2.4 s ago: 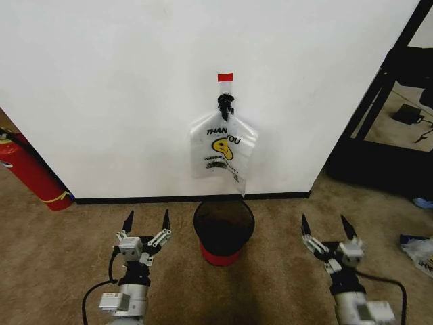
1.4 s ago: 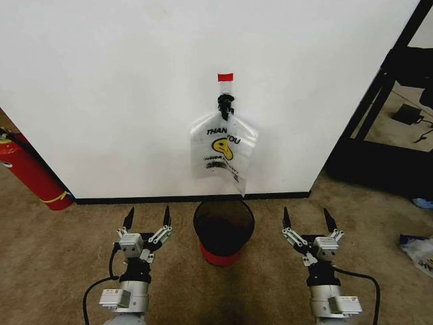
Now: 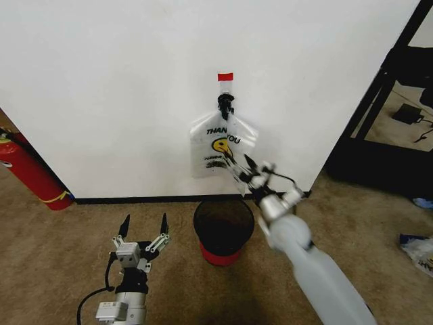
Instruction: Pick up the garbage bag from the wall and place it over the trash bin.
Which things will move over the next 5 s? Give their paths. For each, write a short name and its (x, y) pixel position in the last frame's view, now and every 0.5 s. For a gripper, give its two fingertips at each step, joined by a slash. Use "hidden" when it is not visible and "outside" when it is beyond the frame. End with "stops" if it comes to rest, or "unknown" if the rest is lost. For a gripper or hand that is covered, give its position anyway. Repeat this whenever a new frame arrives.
clear plastic bag with blue handles: (224, 149) (225, 149) (226, 149) (227, 149) (226, 149) (225, 148) (225, 148) (227, 150) (228, 154) (229, 158) (230, 162)
robot's right gripper: (241, 149)/(224, 146) (222, 129)/(204, 124) (230, 119)/(212, 113) (229, 115)/(212, 111) (226, 113)/(218, 111) (226, 111)/(226, 111) (227, 117)/(227, 117) (229, 129)/(229, 129) (230, 149)/(230, 149) (239, 170)/(239, 170) (241, 190)/(241, 190)

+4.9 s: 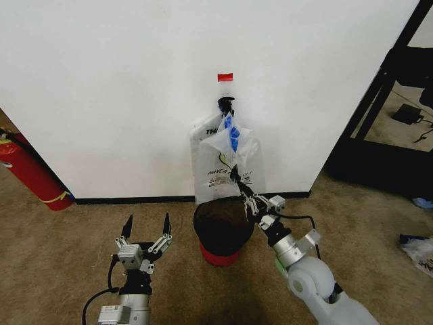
clear plastic bag with blue handles: (230, 161) (230, 164) (230, 167) (228, 163) (226, 159) (224, 155) stops
robot's left gripper: (133, 217)/(165, 214) (134, 214)/(166, 212) (136, 213)/(168, 212) (137, 213)/(169, 212) (139, 213)/(171, 212) (140, 210)/(172, 209) (133, 216)/(165, 213) (128, 217)/(158, 213) (123, 216)/(153, 211) (124, 216)/(153, 211) (124, 213)/(154, 207)
robot's right gripper: (241, 185)/(240, 185) (244, 206)/(244, 207) (246, 218)/(246, 218) (247, 229)/(246, 229) (250, 225)/(250, 225) (260, 191)/(248, 197) (220, 151)/(197, 169) (206, 150)/(184, 169) (199, 152)/(185, 164) (202, 156)/(200, 158) (217, 150)/(217, 150)

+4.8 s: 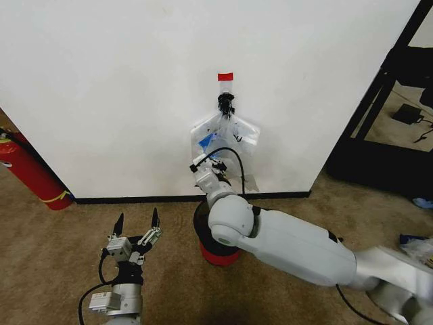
clear plastic bag with blue handles: (225, 155) (229, 150) (239, 157) (244, 157) (248, 157) (252, 156) (256, 155) (255, 157) (250, 162) (247, 169) (249, 181)
robot's left gripper: (124, 215)/(154, 209) (133, 200)/(163, 196) (187, 162)/(217, 171) (211, 139)/(236, 159) (225, 141)/(243, 164) (233, 156)/(243, 171) (240, 168)/(242, 170) (225, 148)/(225, 148) (221, 136)/(221, 136) (203, 153)/(203, 153) (201, 179)/(201, 179)
robot's right gripper: (207, 156)/(207, 156) (239, 137)/(239, 137) (274, 146)/(274, 146) (270, 144)/(269, 144) (282, 140)/(282, 140) (287, 138)/(287, 138) (289, 135)/(289, 135) (299, 146)/(299, 146) (303, 149)/(303, 149) (310, 160)/(310, 160) (310, 170)/(310, 169)

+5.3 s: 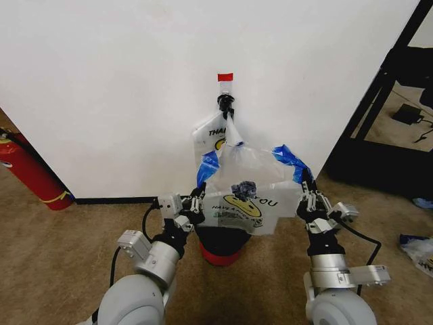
clear plastic bag with blue handles: (250, 188) (239, 194) (222, 196) (224, 208) (227, 218) (227, 225) (229, 233) stops
robot's left gripper: (202, 184)/(202, 184) (200, 187)/(200, 187) (189, 193)/(189, 193) (206, 215)/(206, 215) (199, 224)/(199, 224) (201, 244)/(201, 244) (199, 253)/(200, 253) (199, 252)/(199, 252) (201, 253)/(201, 253) (203, 253)/(204, 253) (196, 260)/(211, 259)
robot's right gripper: (306, 172)/(306, 172) (282, 172)/(282, 172) (257, 177)/(257, 177) (260, 198)/(260, 198) (270, 213)/(270, 212) (269, 227)/(269, 227) (269, 235)/(269, 235) (266, 230)/(266, 230) (265, 231)/(265, 231) (266, 229)/(266, 229) (276, 232)/(266, 229)

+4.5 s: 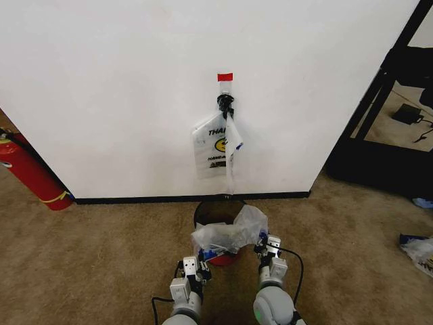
clear plastic bag with blue handles: (229, 234) (230, 235) (231, 237) (231, 238) (231, 239) (231, 240) (231, 240) (231, 240) (230, 248) (223, 252) (209, 238)
black and red trash bin: (223, 231) (223, 231) (223, 231) (223, 231) (223, 231) (223, 231) (223, 231) (223, 231) (225, 234) (217, 235) (198, 228)
robot's left gripper: (203, 253)/(204, 253) (196, 260)/(211, 259) (190, 267)/(218, 266) (180, 256)/(209, 257) (167, 216)/(196, 218) (178, 183)/(201, 191) (197, 204)/(218, 210) (199, 214)/(212, 218) (203, 216)/(206, 217) (194, 217)/(195, 217) (167, 218)/(168, 218)
robot's right gripper: (266, 229)/(266, 229) (276, 232)/(266, 229) (294, 234)/(269, 229) (298, 231)/(271, 227) (291, 226)/(264, 228) (294, 214)/(266, 224) (303, 207)/(273, 216) (305, 205)/(275, 214) (307, 205)/(276, 212) stops

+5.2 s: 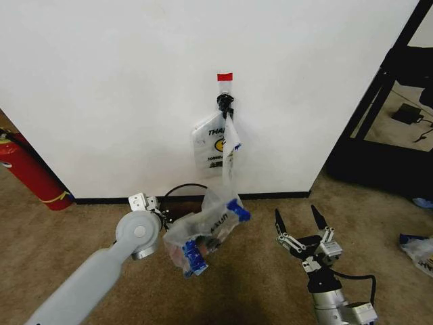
black and red trash bin: (191, 225) (193, 225) (190, 227) stops
robot's left gripper: (163, 216)/(164, 215) (167, 227)/(167, 226) (165, 238)/(166, 238) (160, 248)/(160, 247) (159, 241)/(162, 236) (149, 241)/(161, 225) (131, 215)/(155, 199) (125, 206)/(154, 196) stops
robot's right gripper: (312, 207)/(281, 211) (316, 213)/(285, 215) (322, 219)/(290, 220) (320, 221)/(288, 223) (318, 222)/(287, 223) (317, 223)/(286, 224) (304, 225)/(276, 225) (250, 218)/(225, 222) (240, 215)/(216, 217) (230, 218)/(207, 217) (226, 221)/(203, 214)

